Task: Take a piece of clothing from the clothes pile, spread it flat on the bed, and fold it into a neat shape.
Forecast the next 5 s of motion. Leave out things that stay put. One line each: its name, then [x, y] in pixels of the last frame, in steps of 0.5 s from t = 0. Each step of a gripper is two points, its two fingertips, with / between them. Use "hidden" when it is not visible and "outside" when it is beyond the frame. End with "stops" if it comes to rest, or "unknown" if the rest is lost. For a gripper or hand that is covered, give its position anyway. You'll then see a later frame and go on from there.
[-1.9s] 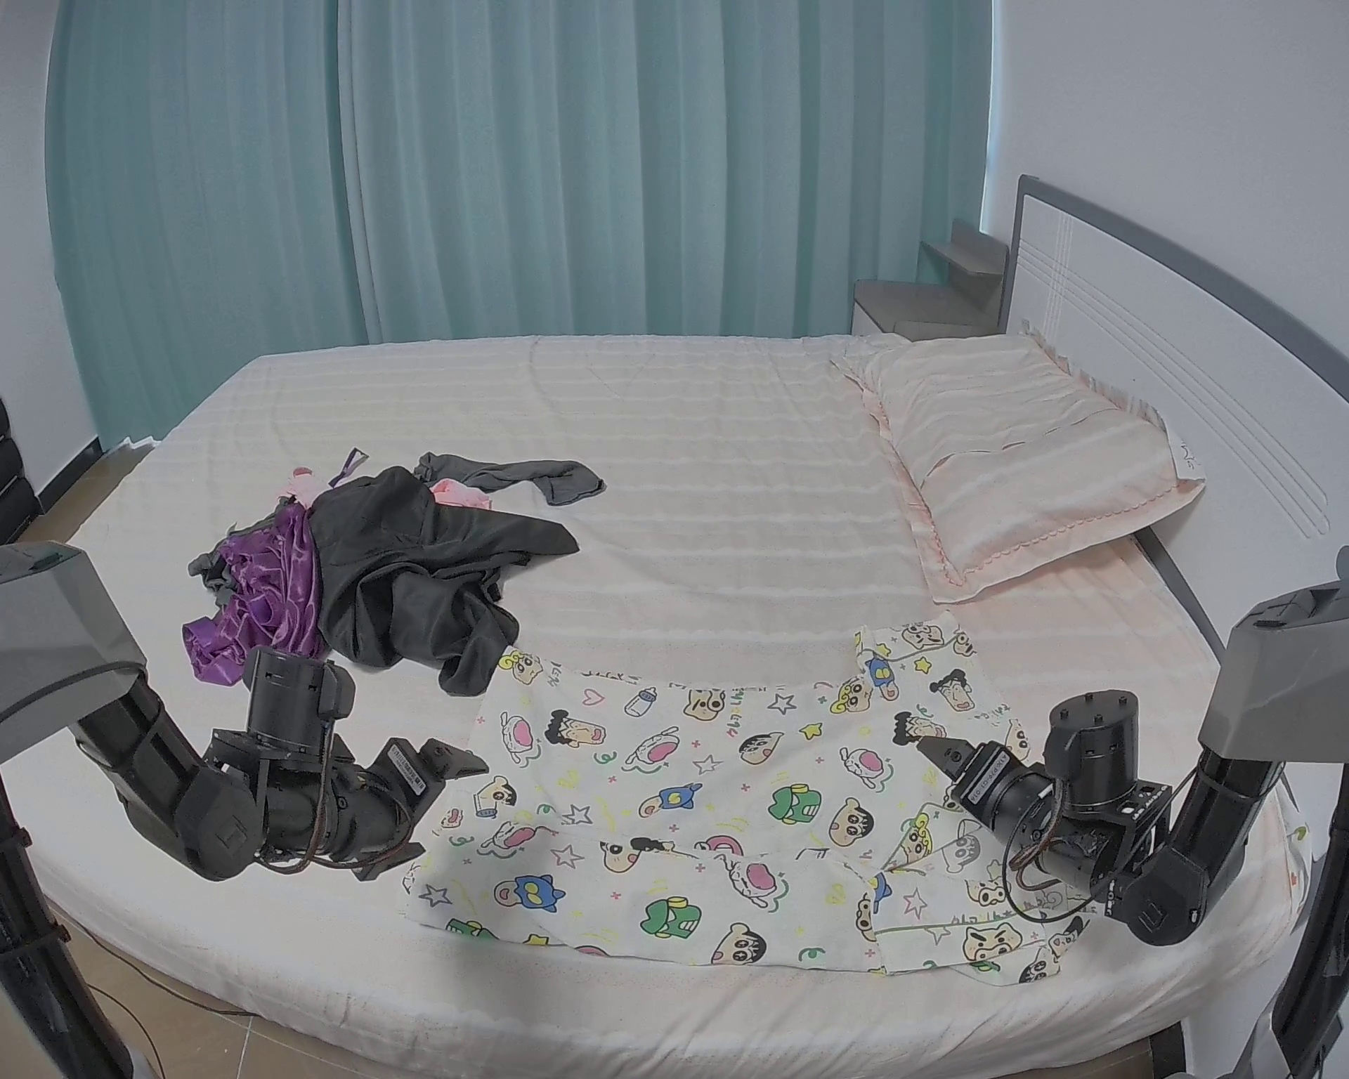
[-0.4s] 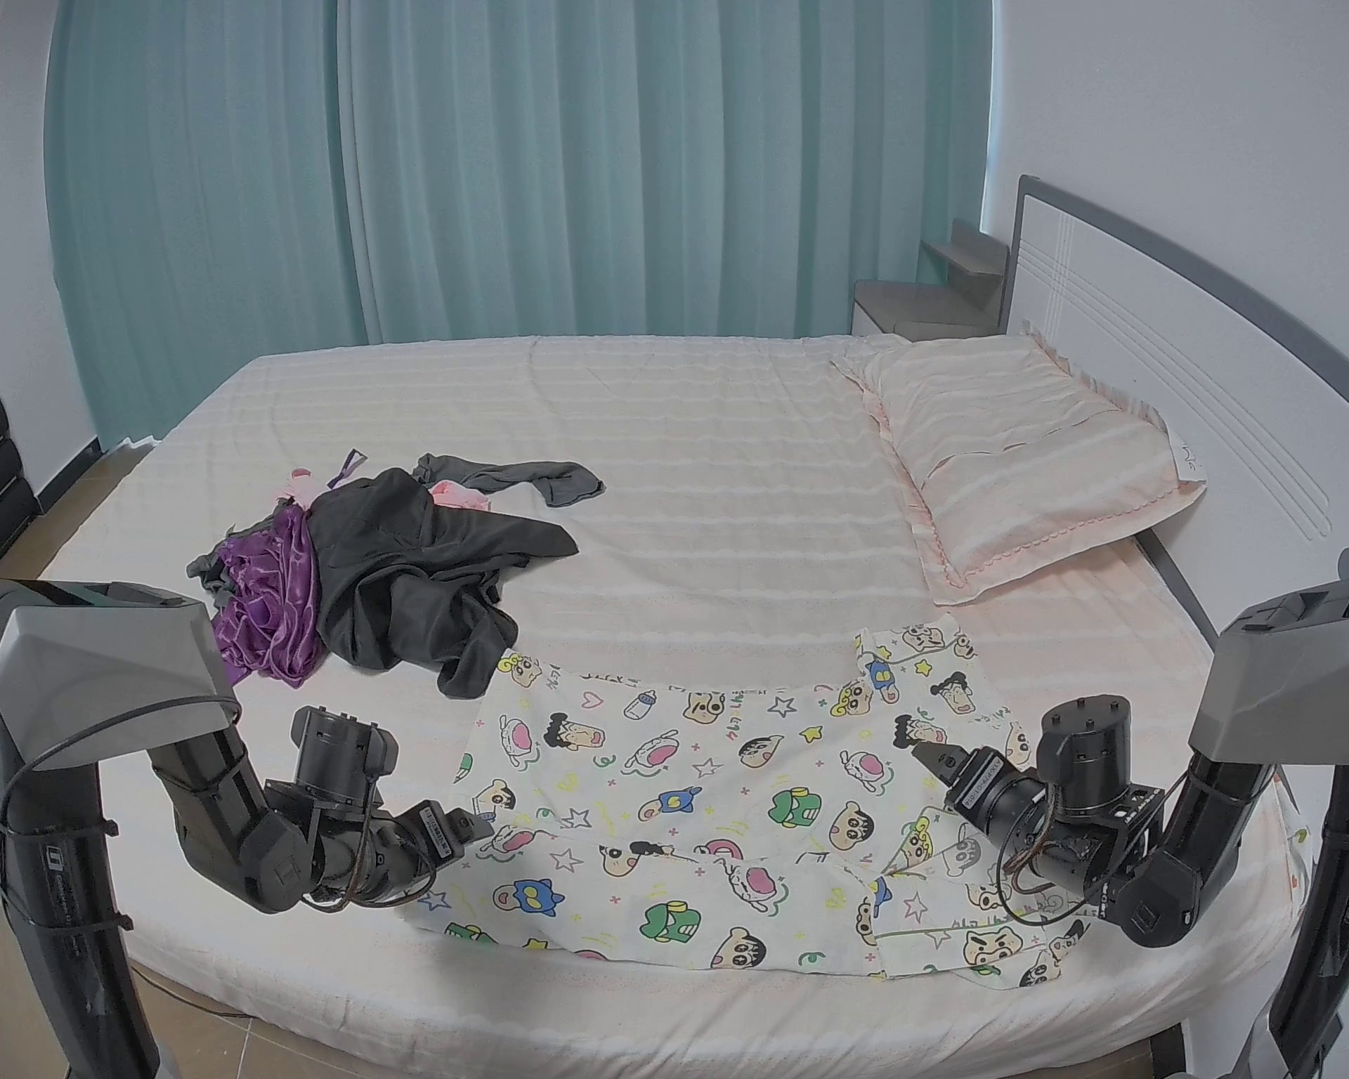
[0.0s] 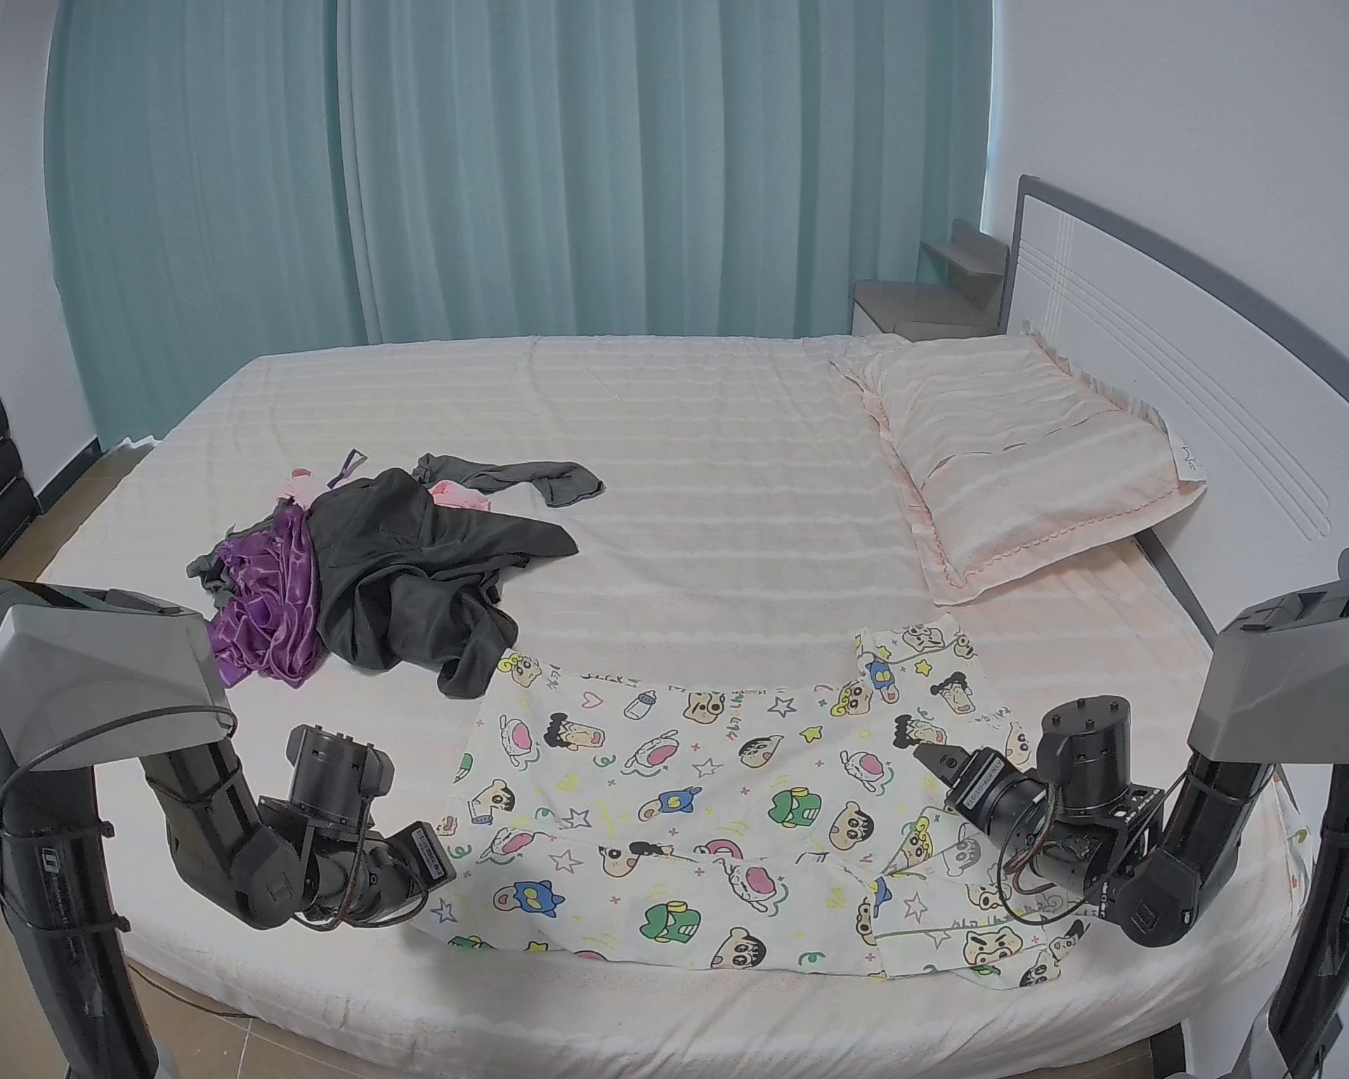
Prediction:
robot's left gripper: [438, 876]/[441, 874] [431, 882]/[435, 881] [430, 913]/[434, 912] [425, 924]/[430, 921] [376, 905]/[455, 858] [399, 879]/[475, 833] [420, 877]/[498, 835] [455, 859]/[458, 858] [449, 839]/[452, 837] stops
robot's right gripper: [923, 751]/[986, 807] [924, 752]/[987, 808] [924, 753]/[987, 809] [923, 755]/[987, 811] [949, 750]/[1013, 803] [968, 752]/[1031, 802] [972, 751]/[1034, 802] [995, 789]/[1066, 818] [1013, 865]/[1084, 879] [995, 898]/[1069, 909] [1027, 905]/[1031, 905]

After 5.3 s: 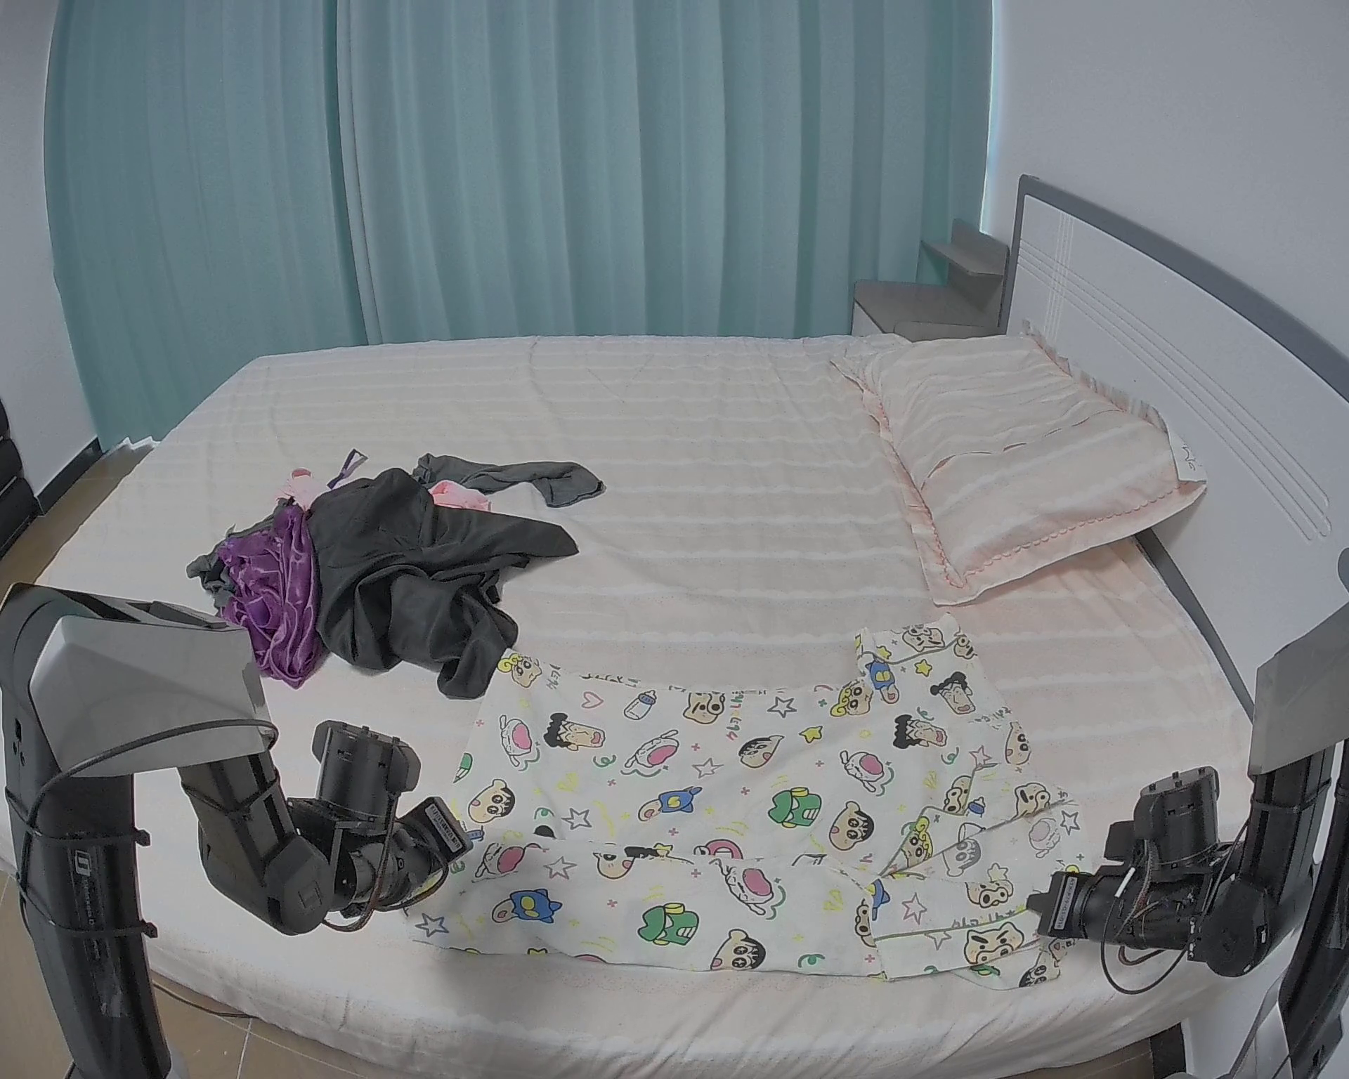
robot's left gripper: [447, 845]/[450, 843] [447, 844]/[450, 842] [448, 844]/[451, 842] [448, 844]/[451, 842] [448, 843]/[451, 841] [447, 842]/[450, 840] [438, 838]/[441, 836] [427, 829]/[430, 826] [422, 840]/[424, 838] [420, 856]/[423, 854] [428, 840]/[431, 838]
robot's right gripper: [1031, 900]/[1035, 901] [1036, 927]/[1040, 927] [1020, 943]/[1049, 941] [996, 907]/[1069, 900] [1009, 910]/[1064, 876] [986, 948]/[1028, 918] [1018, 915]/[1020, 913] [1027, 902]/[1030, 900] [1034, 890]/[1037, 888] [1035, 877]/[1037, 875] [1019, 856]/[1023, 854]

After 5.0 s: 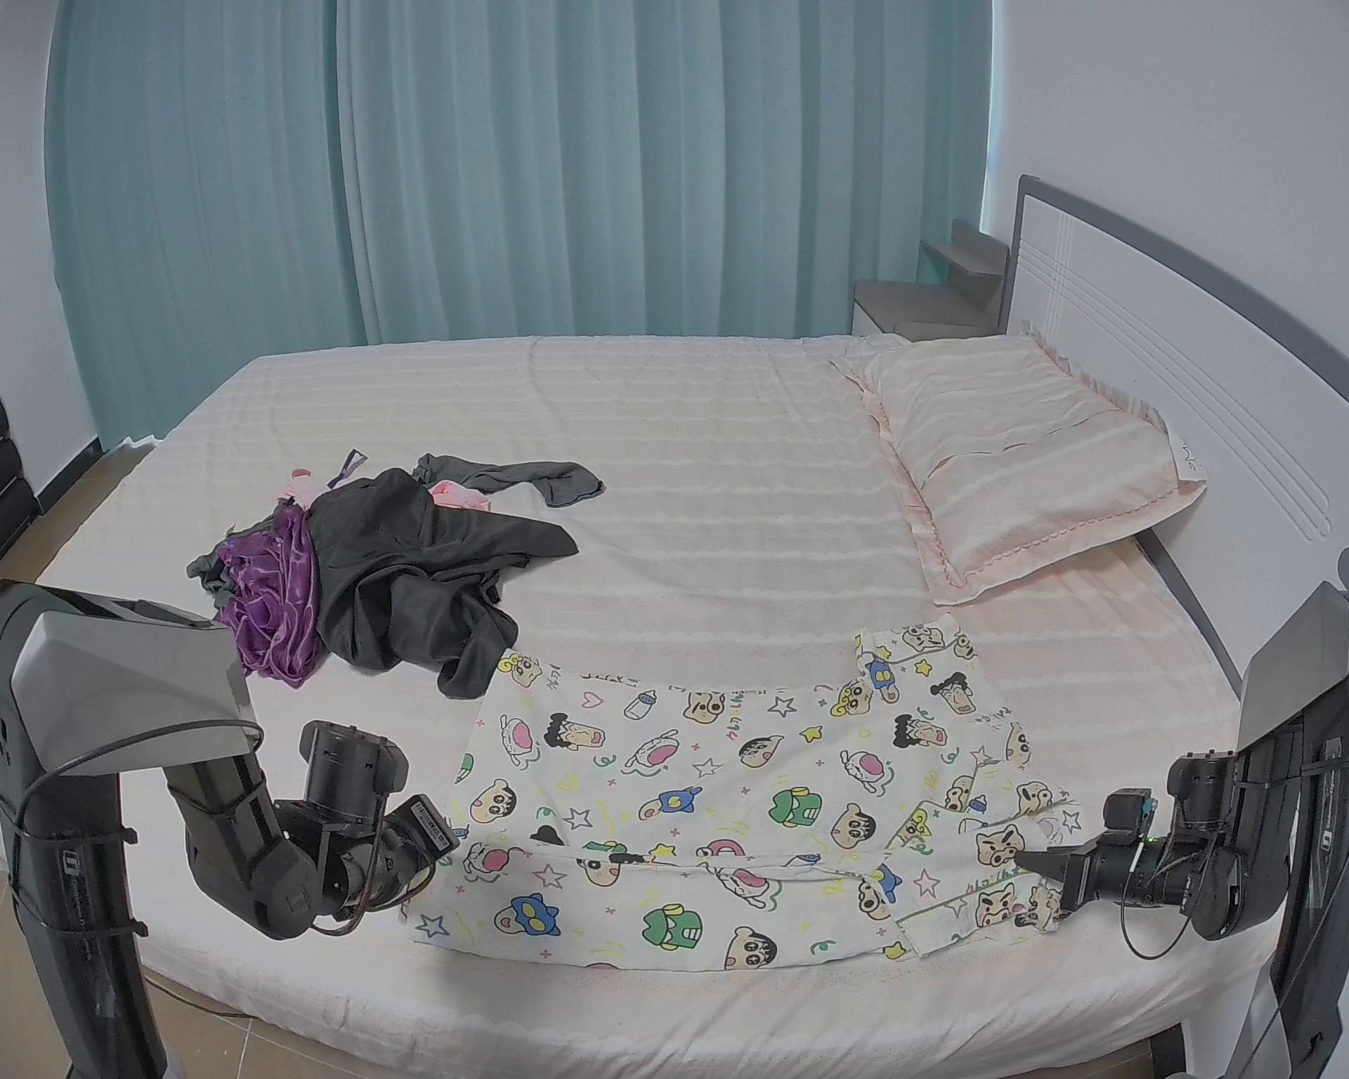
robot's left gripper: [428, 840]/[431, 838] [433, 837]/[439, 833] [391, 857]/[460, 805] [370, 818]/[423, 748] [373, 783]/[427, 712] [422, 700]/[481, 637] [489, 735]/[555, 688] [475, 719]/[538, 667] [485, 720]/[548, 669] [511, 696]/[513, 694] [499, 691]/[502, 688]
robot's right gripper: [1019, 856]/[1023, 854] [1011, 841]/[1020, 838] [1007, 818]/[1062, 814] [1031, 765]/[1085, 779] [1024, 765]/[1079, 776] [1009, 772]/[1068, 781] [999, 781]/[1060, 789] [995, 788]/[1056, 796] [990, 795]/[1051, 803] [988, 745]/[1050, 756] [956, 652]/[1020, 671]

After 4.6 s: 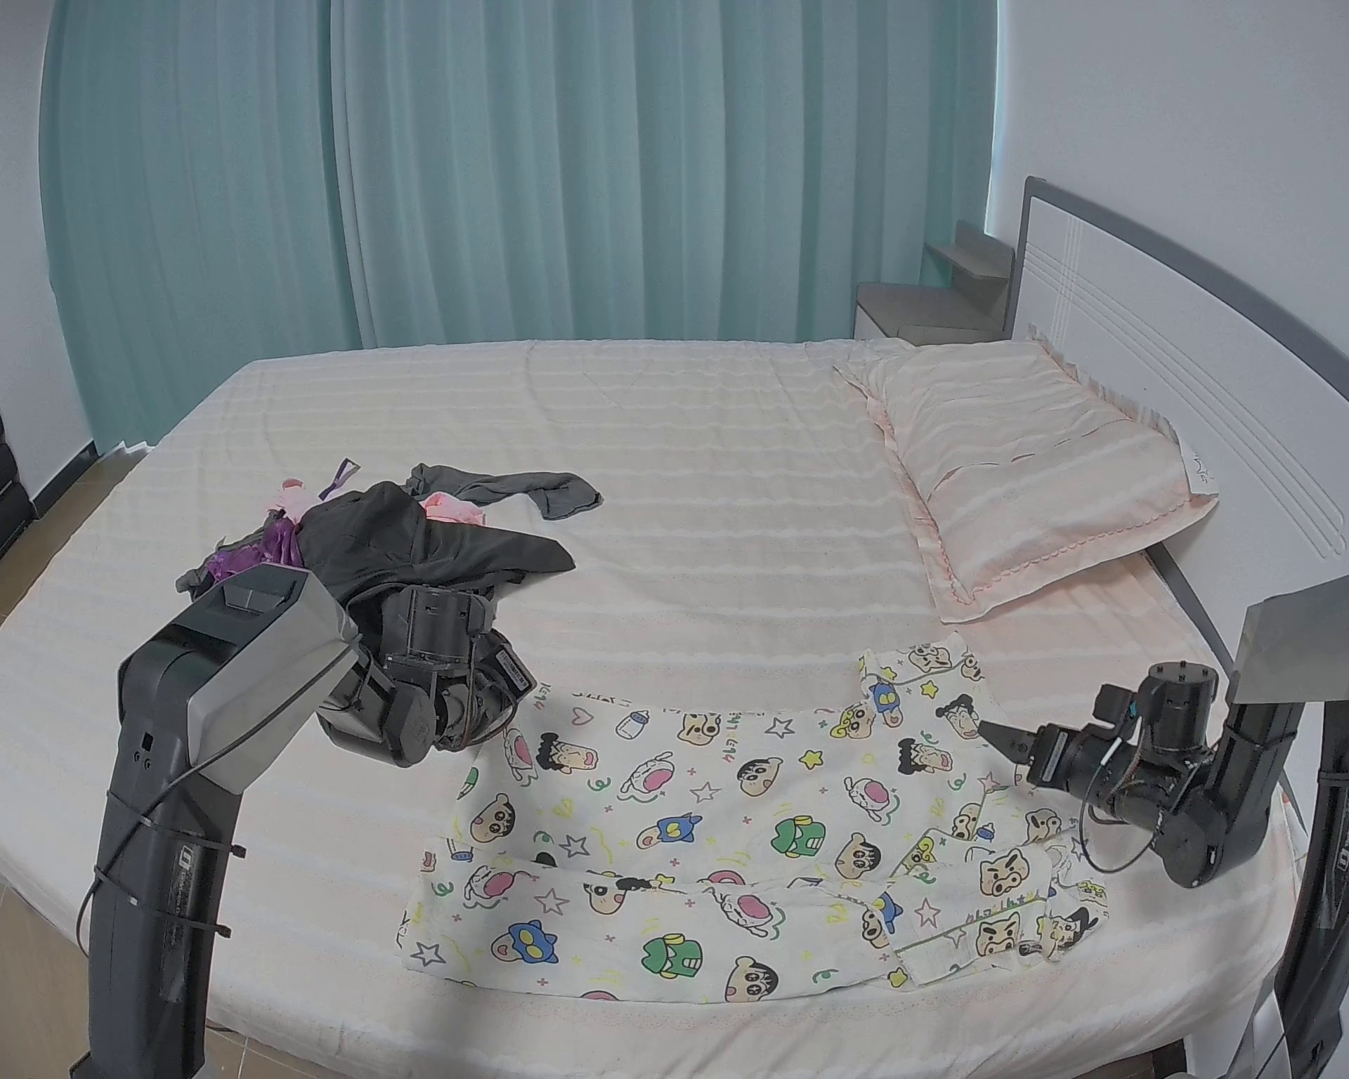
robot's left gripper: [508, 690]/[511, 688] [498, 692]/[501, 690] [496, 696]/[499, 693] [487, 684]/[490, 682] [466, 669]/[469, 666] [465, 685]/[467, 683] [463, 682]/[466, 679] [456, 655]/[459, 652] [457, 644]/[460, 641] [458, 674]/[461, 672] [456, 739]/[459, 737]
robot's right gripper: [984, 727]/[1046, 740] [949, 654]/[1013, 674] [910, 678]/[973, 694] [969, 668]/[971, 669] [971, 664]/[974, 666] [911, 660]/[972, 682] [924, 660]/[929, 662] [945, 636]/[947, 638] [955, 622]/[957, 623] [965, 638]/[967, 640] [990, 691]/[992, 692]

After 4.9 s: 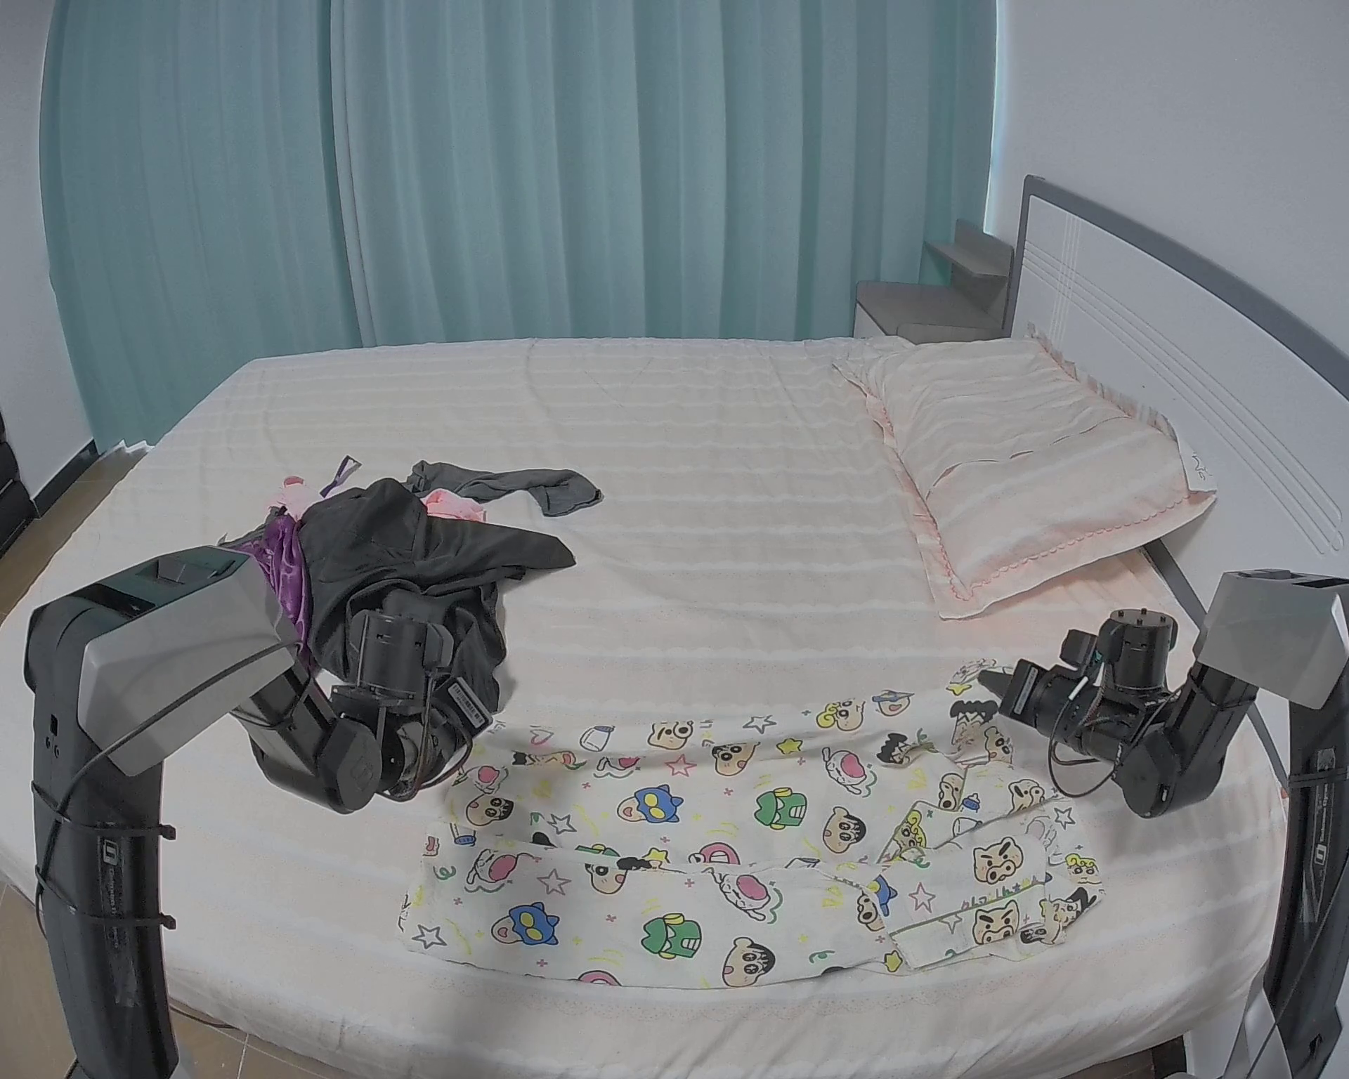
white cartoon-print shirt: [752, 841] [754, 863] stops
robot's left gripper: [458, 725]/[461, 722] [448, 796]/[452, 794] [444, 835]/[447, 833] [402, 869]/[475, 833] [371, 844]/[432, 783] [383, 852]/[420, 768] stops
robot's right gripper: [985, 674]/[987, 675] [1000, 760]/[1003, 760] [1008, 813]/[1010, 812] [987, 814]/[1048, 807] [1021, 781]/[1081, 787] [993, 783]/[1058, 798] [1003, 796]/[1017, 799] [1013, 780]/[1016, 781] [995, 769]/[999, 769] [992, 725]/[995, 725] [1002, 748]/[1005, 748]

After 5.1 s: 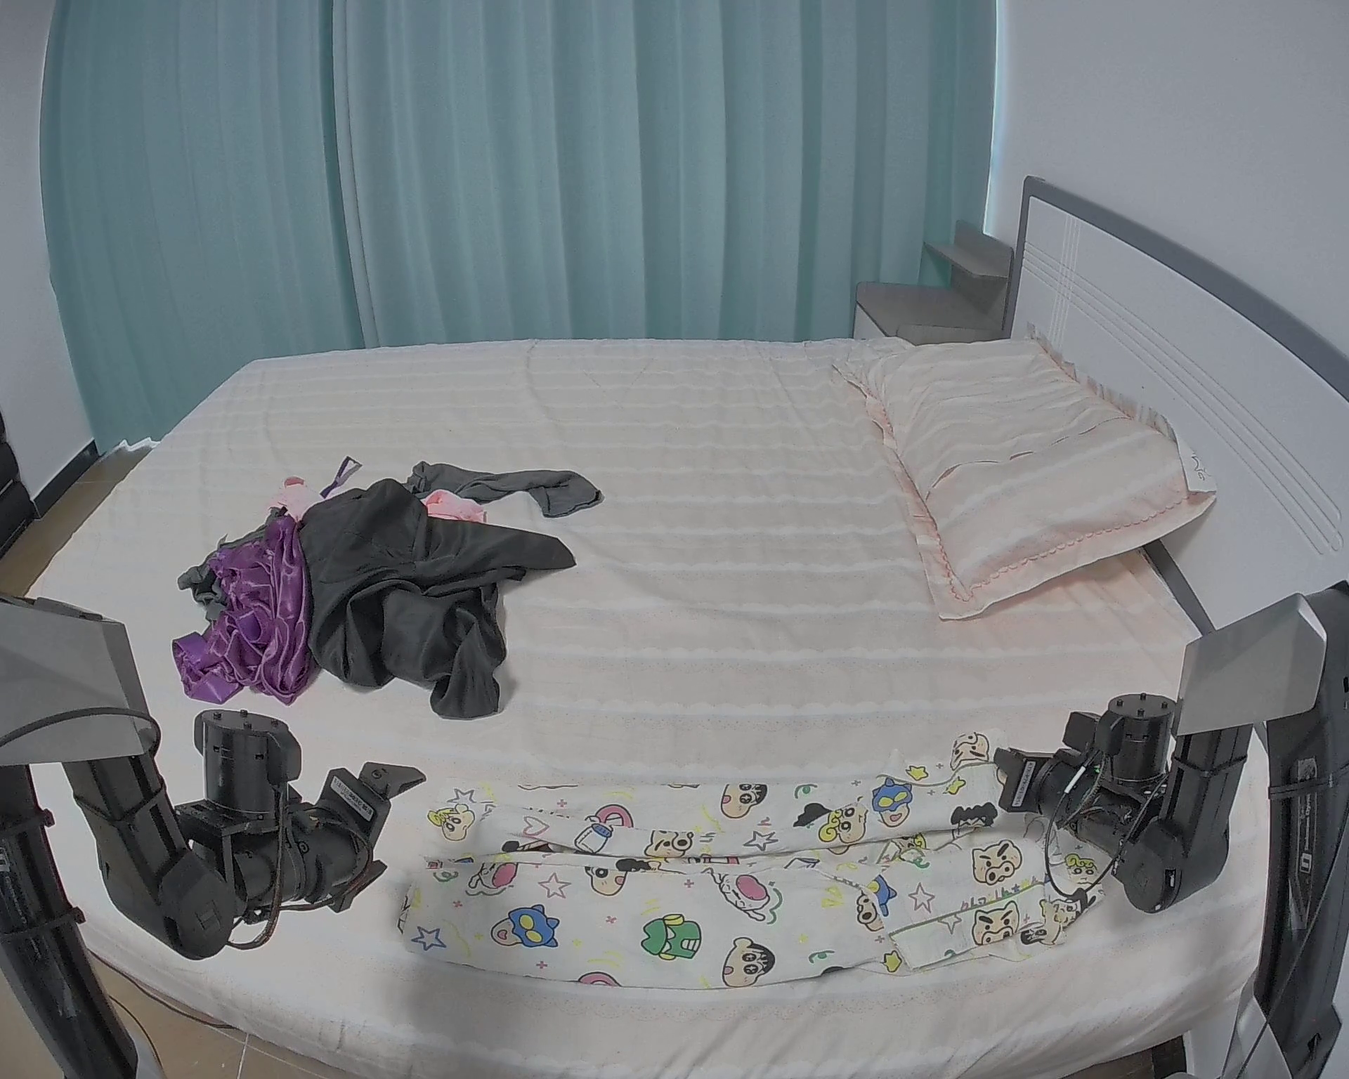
white cartoon-print shirt: [755, 870] [755, 870] [755, 870] [755, 872] [758, 874] [761, 875] [760, 862] [759, 845] [790, 837] [843, 835] [869, 840]
robot's left gripper: [383, 862]/[421, 778] [385, 863]/[423, 780] [386, 865]/[425, 782] [387, 865]/[426, 783] [387, 869]/[426, 787] [387, 868]/[427, 786] [387, 869]/[426, 786] [389, 864]/[427, 781] [388, 866]/[426, 782] [387, 866]/[425, 782] [415, 842]/[462, 763]
robot's right gripper: [1000, 752]/[1007, 753] [1009, 741]/[1075, 759] [991, 782]/[1052, 808] [981, 792]/[1021, 810] [1024, 811]/[1026, 812] [1026, 813]/[1047, 824] [1036, 756]/[1095, 788] [1057, 726]/[1119, 759] [1057, 723]/[1119, 756] [1058, 721]/[1119, 753] [1015, 719]/[1080, 751]

